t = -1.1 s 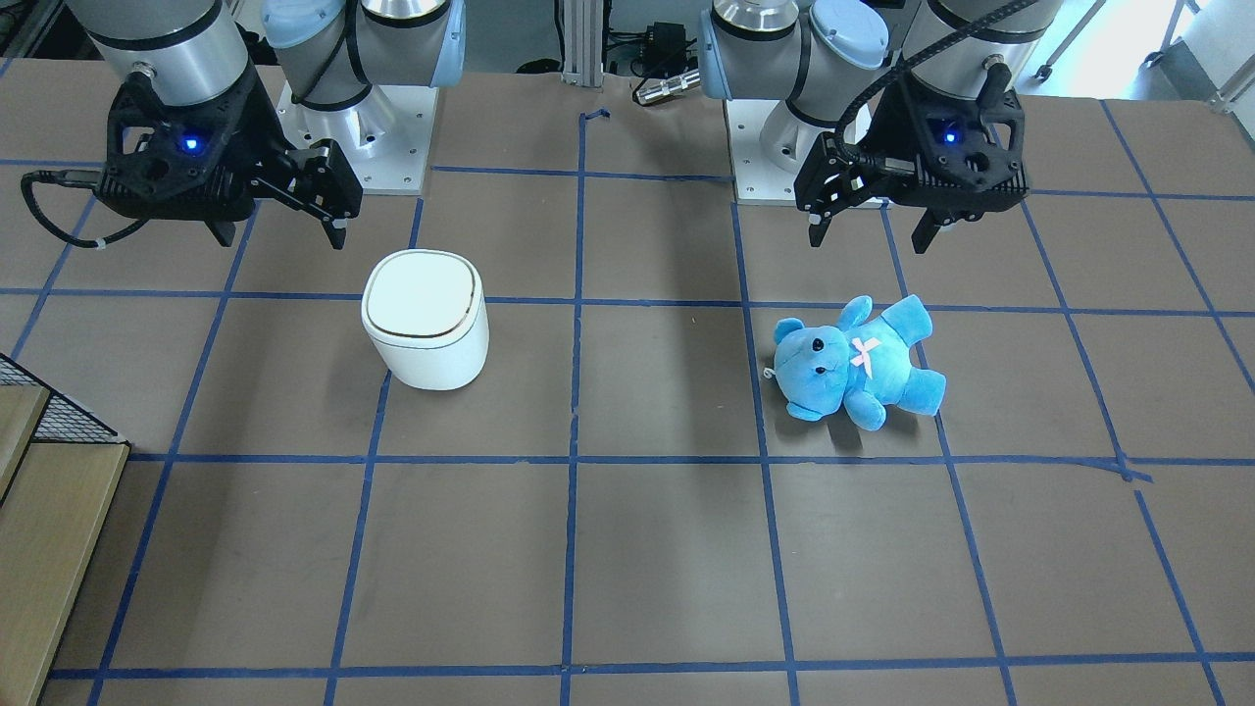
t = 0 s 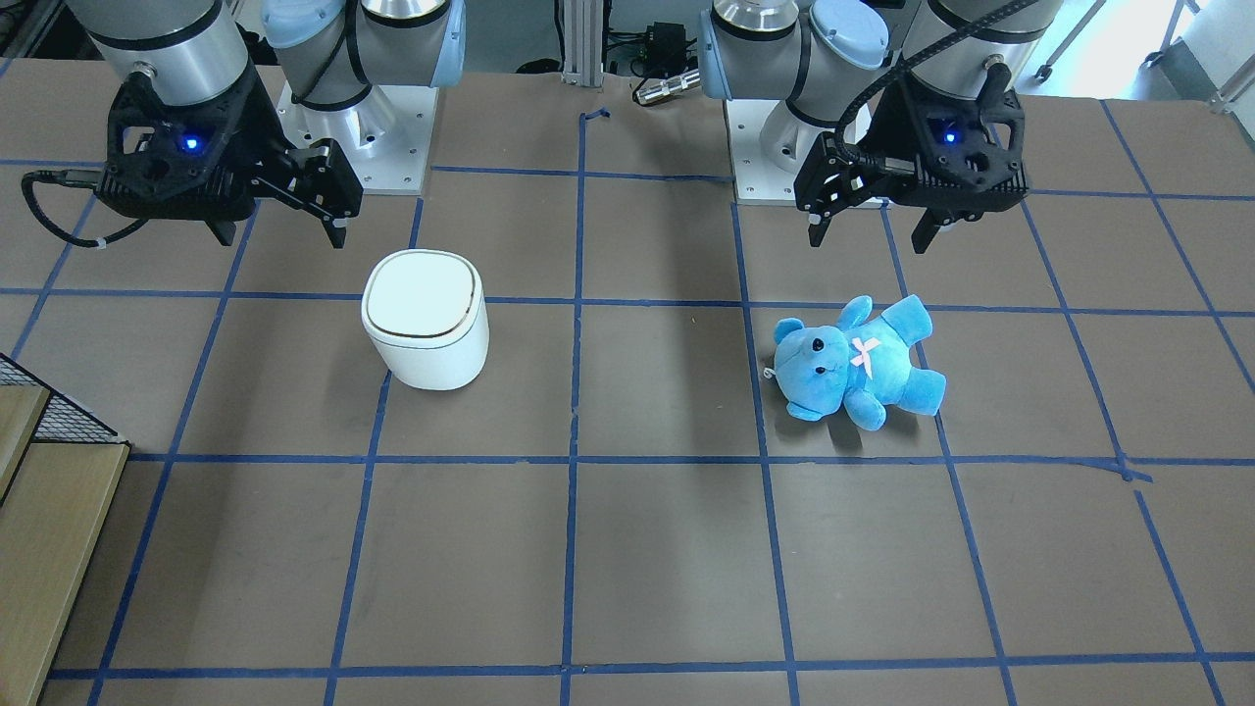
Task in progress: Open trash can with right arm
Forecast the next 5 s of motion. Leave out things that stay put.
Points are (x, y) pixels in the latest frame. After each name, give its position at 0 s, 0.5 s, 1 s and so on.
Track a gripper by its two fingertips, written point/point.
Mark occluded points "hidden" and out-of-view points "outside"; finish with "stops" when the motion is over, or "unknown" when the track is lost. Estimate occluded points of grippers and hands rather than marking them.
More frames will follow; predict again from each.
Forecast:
robot's right gripper: (337, 241)/(234, 238) (338, 241)/(236, 238) (345, 241)/(244, 237) (396, 249)/(323, 246) (393, 258)/(390, 258) (402, 272)/(402, 272) (399, 285)/(399, 285) (402, 291)/(402, 291) (400, 286)/(400, 286) (384, 251)/(383, 251) (362, 259)/(318, 255)

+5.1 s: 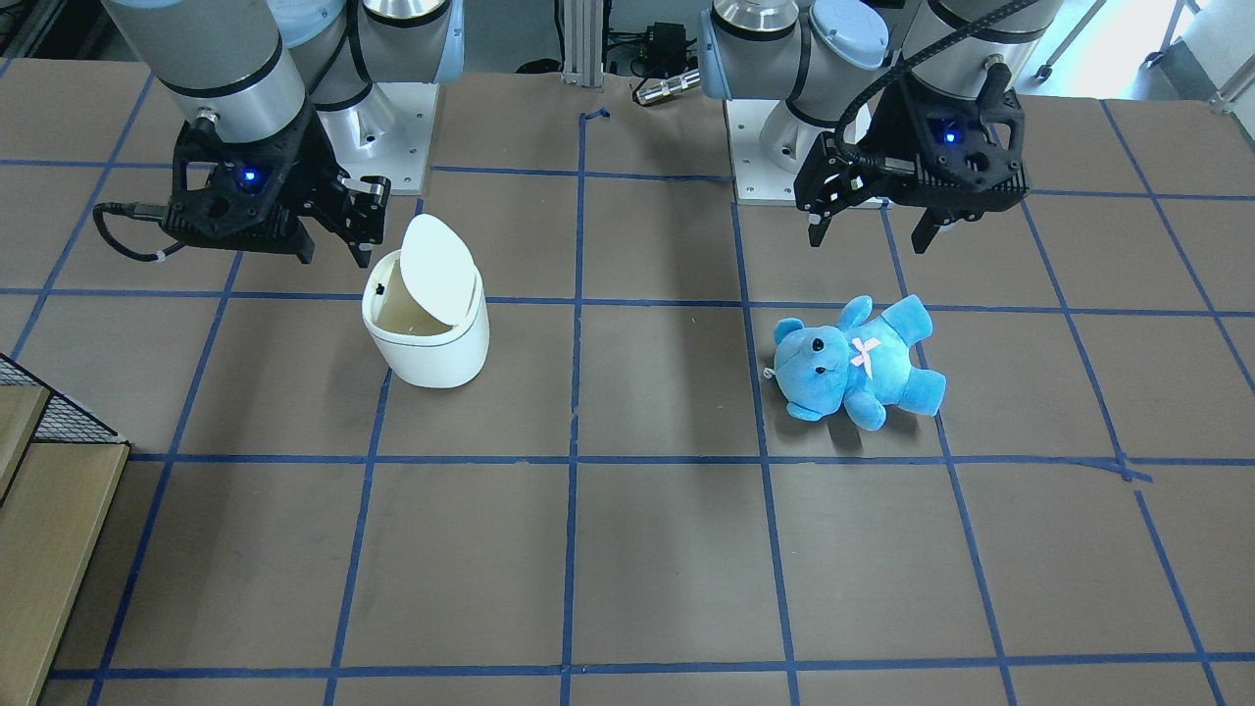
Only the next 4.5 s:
robot's right gripper: (362, 264)/(290, 261) (338, 270)/(233, 271) (308, 243)/(203, 248) (295, 239)/(185, 242) (307, 236)/(200, 239) (316, 232)/(212, 234) (318, 234)/(215, 230) (320, 232)/(217, 228) (326, 231)/(224, 226) (334, 231)/(232, 227)

